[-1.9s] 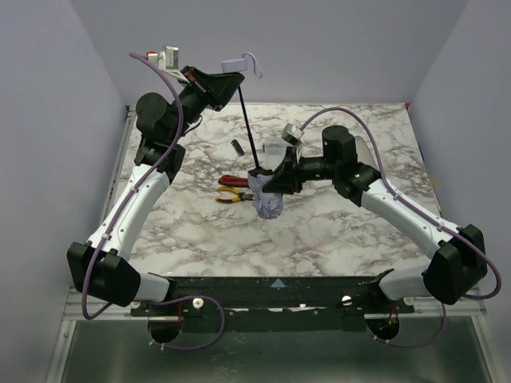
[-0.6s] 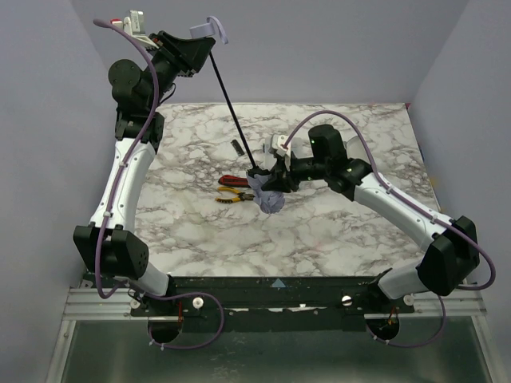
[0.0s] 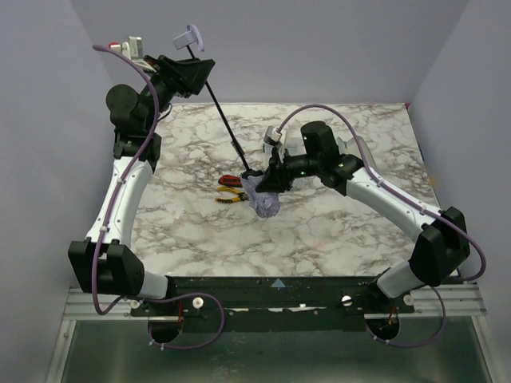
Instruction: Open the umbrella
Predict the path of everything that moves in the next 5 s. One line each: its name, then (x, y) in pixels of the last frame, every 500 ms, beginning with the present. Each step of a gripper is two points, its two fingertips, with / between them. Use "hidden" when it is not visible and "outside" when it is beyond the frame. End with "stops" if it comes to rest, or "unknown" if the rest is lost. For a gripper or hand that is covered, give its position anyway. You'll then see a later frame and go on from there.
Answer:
lavender and black folding umbrella: (244, 157) (244, 147) (244, 158) (242, 156) (257, 146) (263, 142) (265, 142) (266, 145) (264, 145) (262, 148) (253, 148)
robot's left gripper: (199, 58)/(212, 58) (216, 95)/(231, 95) (205, 48)/(213, 47) (194, 29)/(208, 26) (215, 100)/(230, 101) (240, 143)/(254, 153) (248, 150)/(255, 155) (251, 152)/(251, 152) (226, 142)/(241, 147) (225, 100)/(239, 110) (258, 108)/(261, 110)
robot's right gripper: (257, 186)/(258, 182) (255, 178)/(256, 174) (260, 195)/(260, 191) (258, 185)/(259, 180) (261, 152)/(263, 150) (262, 145)/(264, 143) (264, 146)/(266, 143) (265, 149)/(267, 147) (263, 150)/(265, 147) (263, 152)/(264, 149) (259, 157)/(260, 153)

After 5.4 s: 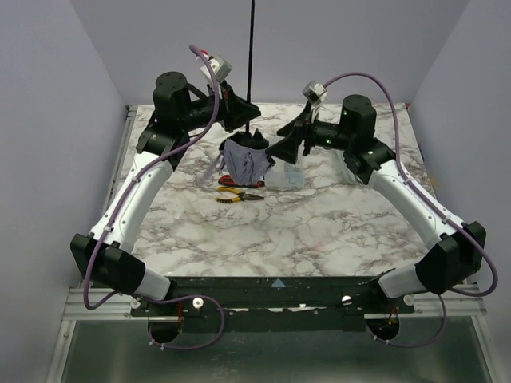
lavender and black folding umbrella: (245, 148) (244, 146) (242, 142) (248, 168) (253, 175) (263, 184) (267, 188) (267, 188) (265, 187) (250, 179) (235, 173)
robot's left gripper: (260, 110)/(261, 111) (245, 109)/(246, 110) (225, 82)/(227, 83) (265, 133)/(266, 135) (268, 122)/(269, 125) (276, 122)/(277, 124) (275, 107)/(279, 116) (275, 101)/(275, 102) (257, 99)/(266, 119) (245, 141)/(249, 153) (208, 144)/(214, 154)
robot's right gripper: (266, 150)/(276, 133) (274, 145)/(288, 126) (284, 139)/(304, 120) (289, 142)/(309, 123) (281, 150)/(290, 130) (255, 147)/(259, 130) (257, 143)/(257, 142) (253, 149)/(255, 140) (249, 136)/(249, 134) (248, 122)/(248, 121) (249, 110)/(249, 109)

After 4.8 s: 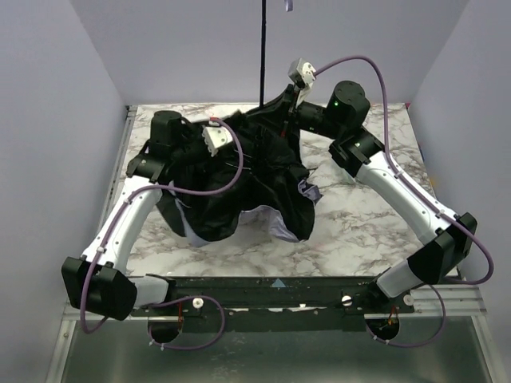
lavender and black folding umbrella: (240, 174) (228, 171) (224, 172) (219, 171) (214, 166) (210, 156) (206, 147) (205, 154) (224, 166) (234, 166) (241, 165)
robot's left gripper: (224, 147)/(228, 156) (218, 119)/(228, 136) (251, 118)/(256, 127) (261, 118)/(263, 122) (251, 116)/(256, 122) (245, 111)/(251, 119) (236, 110)/(244, 121) (228, 117)/(239, 139) (249, 143)/(250, 156) (253, 142)/(254, 155) (248, 135)/(249, 141)
robot's right gripper: (248, 113)/(249, 112) (248, 111)/(248, 110) (246, 106)/(246, 105) (243, 102)/(244, 101) (239, 99)/(240, 98) (237, 96)/(238, 95) (235, 98)/(236, 97) (234, 97)/(235, 96) (234, 92)/(235, 91) (237, 92)/(237, 91) (239, 99)/(240, 98)

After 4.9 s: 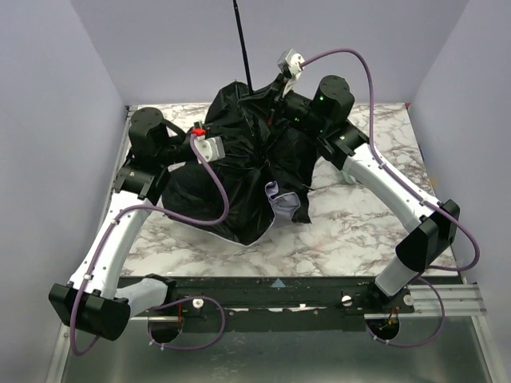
lavender and black folding umbrella: (241, 165) (238, 165) (235, 166) (231, 165) (225, 161) (219, 156) (187, 123) (120, 85) (128, 98) (137, 111) (154, 112)
robot's left gripper: (242, 132)/(243, 139) (275, 153)/(275, 160) (263, 176)/(261, 194) (240, 100)/(251, 120) (245, 90)/(252, 98) (253, 94)/(254, 95) (237, 80)/(238, 82) (220, 100)/(220, 102) (228, 110)/(228, 111) (233, 117)/(233, 119) (230, 116)/(230, 117)
robot's right gripper: (239, 99)/(240, 97) (239, 98)/(240, 97) (235, 78)/(235, 77) (235, 83)/(236, 82) (232, 81)/(233, 80) (232, 81)/(233, 80) (270, 109)/(290, 87) (311, 105)/(330, 96) (288, 159)/(298, 141) (277, 190)/(282, 181) (287, 200)/(287, 199)

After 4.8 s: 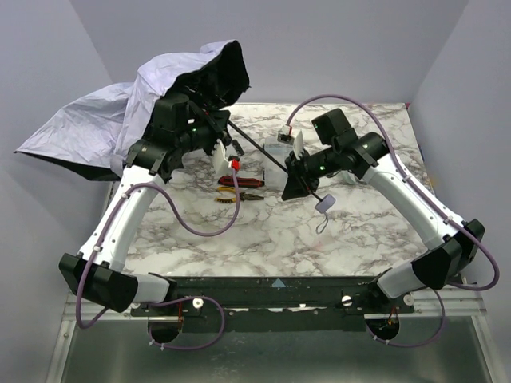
lavender and black folding umbrella: (140, 115) (171, 110) (191, 103) (208, 95) (211, 89) (205, 87) (196, 97) (188, 113) (180, 129) (175, 127) (164, 124)
robot's left gripper: (230, 114)/(229, 115) (235, 105)/(233, 108) (230, 93)/(229, 97) (220, 82)/(219, 87) (217, 65)/(216, 70) (204, 60)/(203, 66) (195, 64)/(193, 78) (214, 100)/(208, 123) (206, 113)/(204, 133) (199, 105)/(199, 110) (197, 95)/(197, 98)
robot's right gripper: (282, 197)/(283, 195) (291, 196)/(291, 196) (290, 191)/(291, 190) (288, 189)/(288, 188) (285, 180)/(286, 179) (285, 178)/(286, 177) (282, 182)/(282, 181) (279, 189)/(280, 188) (280, 191)/(280, 190) (280, 188)/(281, 188) (276, 184)/(279, 181)

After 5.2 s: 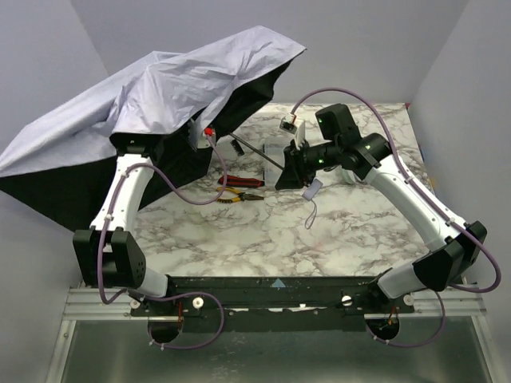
lavender and black folding umbrella: (149, 126) (137, 130) (137, 121) (149, 96) (149, 100) (149, 104) (149, 108) (151, 112) (153, 108) (156, 92) (166, 88)
robot's left gripper: (195, 97)/(195, 100) (200, 104)/(200, 107) (206, 98)/(207, 118) (203, 99)/(207, 116) (208, 91)/(211, 99) (212, 87)/(213, 94) (213, 85)/(213, 87) (213, 93)/(213, 98) (212, 84)/(212, 87) (213, 69)/(213, 72) (212, 60)/(213, 63)
robot's right gripper: (276, 186)/(280, 182) (274, 188)/(277, 185) (271, 184)/(272, 184) (270, 173)/(270, 174) (271, 176)/(271, 176) (272, 178)/(273, 178) (273, 180)/(274, 180) (274, 183)/(274, 183) (275, 181)/(275, 181) (275, 173)/(276, 172) (280, 170)/(280, 170)

